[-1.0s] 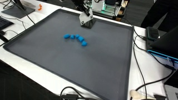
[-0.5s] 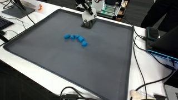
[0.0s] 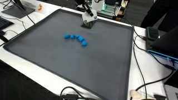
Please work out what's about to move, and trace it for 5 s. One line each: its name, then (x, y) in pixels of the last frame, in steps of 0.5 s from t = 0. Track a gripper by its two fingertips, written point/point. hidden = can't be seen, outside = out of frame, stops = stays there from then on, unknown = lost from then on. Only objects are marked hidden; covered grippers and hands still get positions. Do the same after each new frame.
white dough scraper with markers: (90, 17) (88, 19) (87, 20) (86, 20) (86, 19) (85, 19) (85, 19) (85, 19) (84, 20) stops
gripper: (92, 16)/(92, 16) (91, 18)/(91, 18) (90, 19)/(90, 19) (89, 20)/(89, 20) (89, 20)/(88, 20) (88, 19)/(88, 19) (87, 19)/(87, 19) (87, 19)/(87, 20) (87, 21)/(87, 21) stops

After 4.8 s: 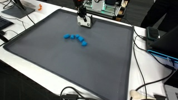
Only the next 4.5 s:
gripper: (86, 21)/(86, 21) (86, 22)/(86, 22) (87, 22)/(86, 22) (87, 22)/(87, 22) (88, 22)/(87, 24) (88, 19)/(85, 23) (89, 18)/(86, 23) (91, 14)/(88, 20) (88, 6)/(87, 12) outside/(86, 2)

